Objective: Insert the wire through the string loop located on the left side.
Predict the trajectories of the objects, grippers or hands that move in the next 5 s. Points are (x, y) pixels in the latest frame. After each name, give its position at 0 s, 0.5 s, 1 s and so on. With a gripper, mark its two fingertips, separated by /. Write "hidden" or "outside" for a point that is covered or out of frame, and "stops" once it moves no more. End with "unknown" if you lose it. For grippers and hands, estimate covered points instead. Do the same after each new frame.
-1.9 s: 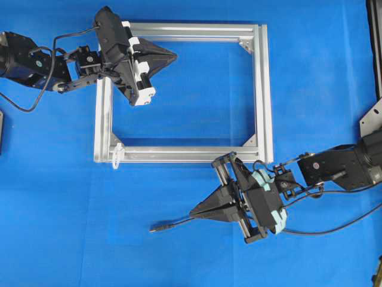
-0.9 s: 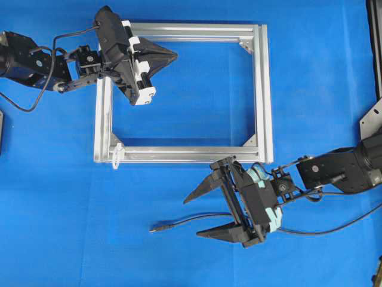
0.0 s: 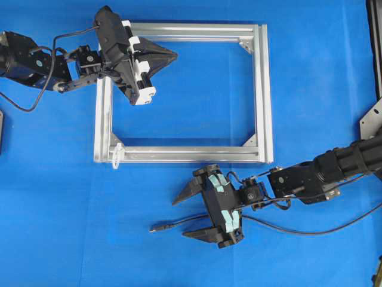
black wire with plug: (267, 225) (267, 222) (266, 220) (266, 219) (266, 219) (266, 219) (266, 219) (265, 211) (264, 184) (263, 180) (252, 186)
robot's right gripper: (182, 240)/(173, 204) (178, 222)/(178, 221) (178, 223)/(177, 222) (179, 224)/(179, 223) (179, 224)/(179, 223) (179, 224)/(179, 223) (179, 224)/(179, 223) (180, 212)/(180, 211) (182, 159)/(182, 159) (177, 156)/(177, 156) (151, 160)/(151, 159)

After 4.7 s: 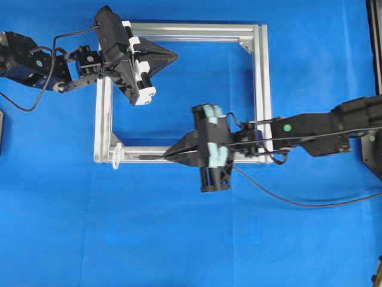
black wire with plug: (257, 182) (248, 188) (248, 188) (248, 188) (248, 188) (248, 188) (244, 188) (240, 187) (233, 186) stops
robot's left gripper: (172, 58)/(173, 61) (172, 58)/(173, 60) (172, 57)/(173, 60) (172, 57)/(173, 60) (172, 58)/(172, 60) (172, 57)/(173, 60) (172, 57)/(172, 60) (172, 58)/(172, 60) (172, 61)/(173, 63) (161, 64)/(162, 67) (98, 75)/(99, 78)
robot's right gripper: (165, 158)/(165, 157) (148, 160)/(148, 160) (147, 160)/(147, 160) (148, 160)/(148, 160) (147, 160)/(147, 160) (147, 160)/(147, 160) (148, 160)/(148, 160) (133, 162)/(133, 162) (114, 159)/(114, 159) stops

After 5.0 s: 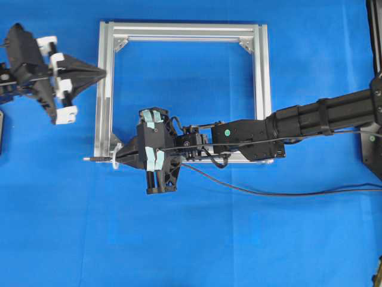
robot's left gripper: (98, 75)/(99, 78) (88, 93)/(88, 96) (72, 156)/(71, 159) (75, 145)/(67, 172) (79, 138)/(68, 180) (97, 145)/(89, 184) (98, 145)/(90, 184) (98, 145)/(91, 182) (96, 155)/(95, 161) stops
robot's right gripper: (113, 159)/(113, 159) (112, 159)/(112, 159) (112, 159)/(112, 158) (112, 159)/(112, 159) (112, 159)/(112, 158) (112, 159)/(112, 158) (113, 159)/(113, 159) (113, 159)/(113, 159) (113, 159)/(113, 158) (113, 161)/(113, 158) (119, 183)/(119, 145)

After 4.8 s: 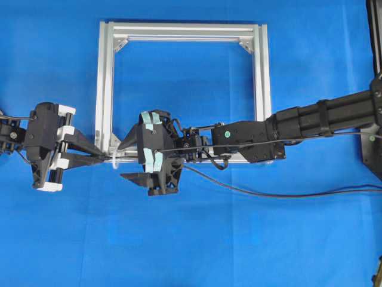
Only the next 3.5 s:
black wire with plug: (231, 187) (221, 187) (210, 188) (206, 187) (211, 183) (214, 181) stops
robot's left gripper: (95, 154)/(94, 161) (84, 154)/(83, 161) (49, 153)/(48, 159) (38, 154)/(37, 160) (35, 159)/(33, 168) (38, 149)/(30, 178) (46, 143)/(35, 174) (46, 127)/(35, 161)
robot's right gripper: (115, 179)/(116, 144) (128, 185)/(128, 148) (131, 185)/(131, 147) (132, 186)/(131, 148) (132, 188)/(131, 150) (132, 188)/(131, 150) (126, 184)/(125, 142) (125, 177)/(123, 129)

